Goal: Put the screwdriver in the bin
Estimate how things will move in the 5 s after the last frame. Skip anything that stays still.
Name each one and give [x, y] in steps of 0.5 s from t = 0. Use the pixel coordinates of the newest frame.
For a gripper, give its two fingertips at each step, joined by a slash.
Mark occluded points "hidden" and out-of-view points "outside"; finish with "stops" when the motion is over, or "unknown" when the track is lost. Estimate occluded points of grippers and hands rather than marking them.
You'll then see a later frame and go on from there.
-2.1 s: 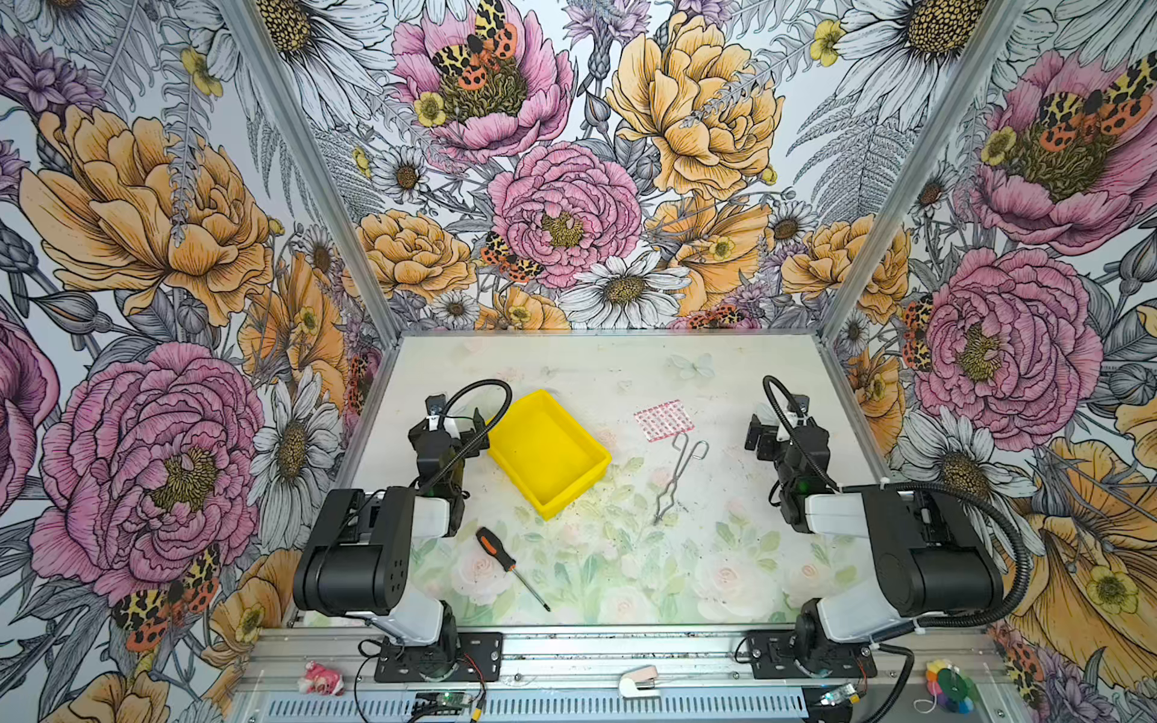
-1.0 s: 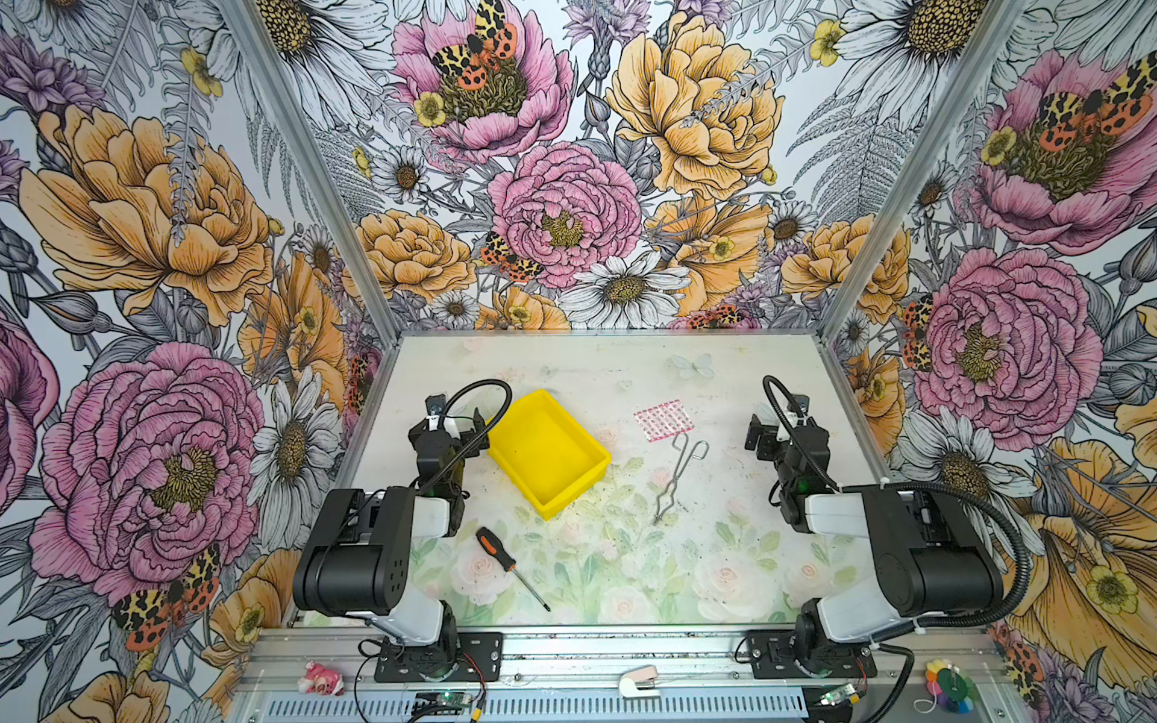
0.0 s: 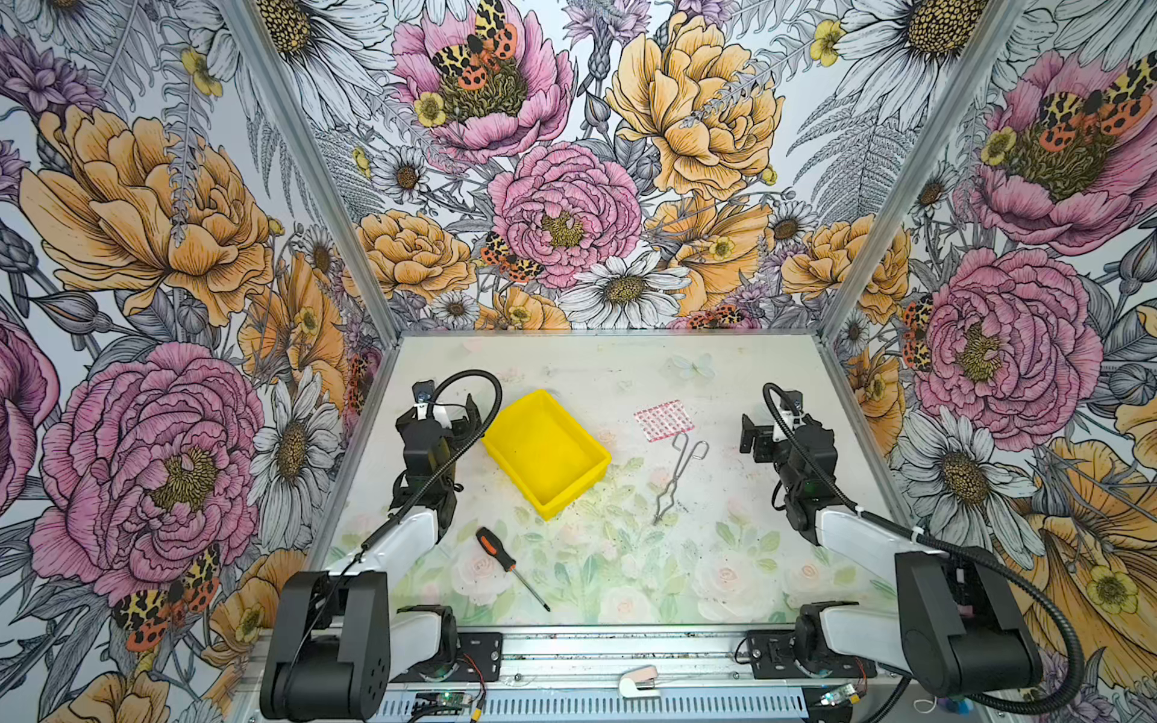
black and orange screwdriver: [508, 564] [508, 564] [508, 564] [508, 564] [508, 564] [508, 564] [506, 567] [508, 530] [514, 463] [530, 439] [540, 443]
left gripper: [416, 425]/[470, 405] [437, 459]/[492, 434] [454, 513]/[503, 488] [469, 555]/[511, 527] [478, 571]/[515, 541] [482, 569]/[510, 544] [489, 563]/[503, 551] [490, 525]/[503, 514] [497, 459]/[511, 448] [516, 435]/[531, 426] [527, 438]/[542, 429]
right gripper: [741, 452]/[745, 416] [729, 457]/[730, 425] [667, 512]/[649, 477] [637, 556]/[603, 528] [633, 571]/[593, 547] [634, 569]/[595, 544] [634, 568]/[595, 542] [638, 554]/[601, 526] [645, 534]/[611, 505] [653, 518]/[619, 486] [657, 508]/[627, 475]

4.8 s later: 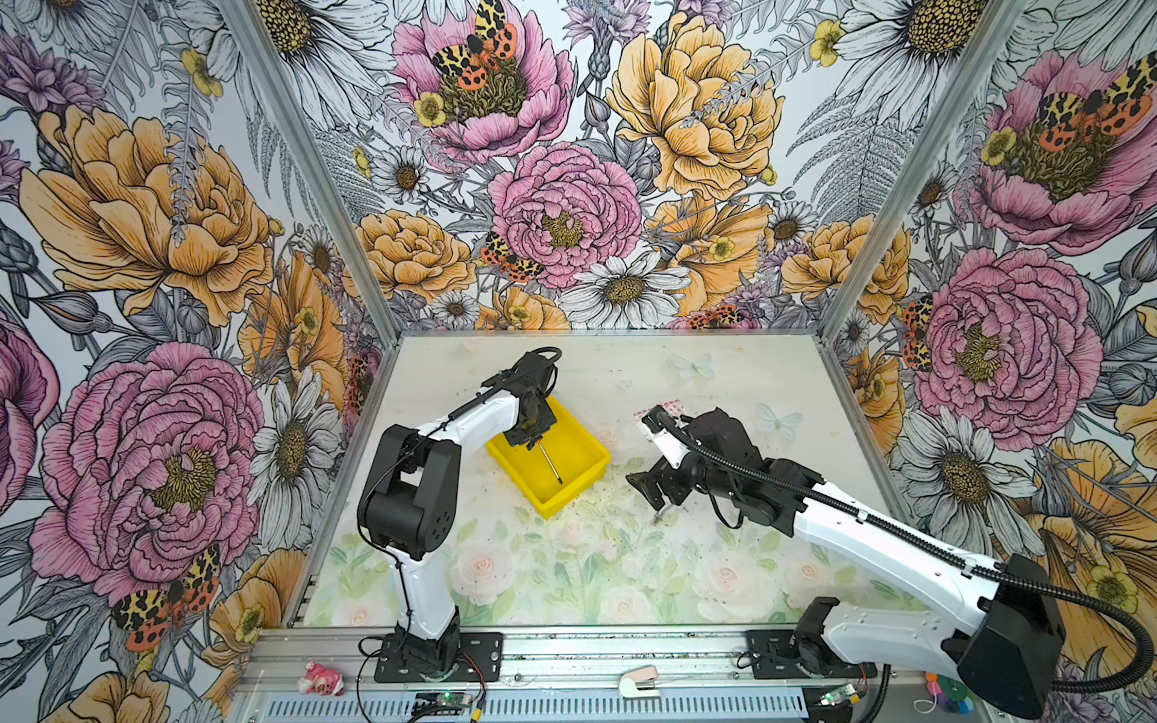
left gripper: [526, 437]/[541, 428] [530, 438]/[546, 429] [531, 439]/[552, 427] [511, 446]/[547, 429] [473, 468]/[518, 449] [435, 484]/[484, 465] [419, 484]/[471, 466] [415, 469]/[467, 451] [412, 450]/[463, 432] [416, 442]/[467, 425] [422, 435]/[473, 419]
right gripper: [656, 510]/[625, 477] [659, 506]/[630, 472] [664, 500]/[636, 465] [678, 492]/[655, 454] [697, 484]/[684, 442] [740, 485]/[749, 444] [770, 490]/[790, 453] [765, 475]/[783, 442] [754, 457]/[769, 424] [752, 449]/[765, 417] [752, 448]/[765, 416]

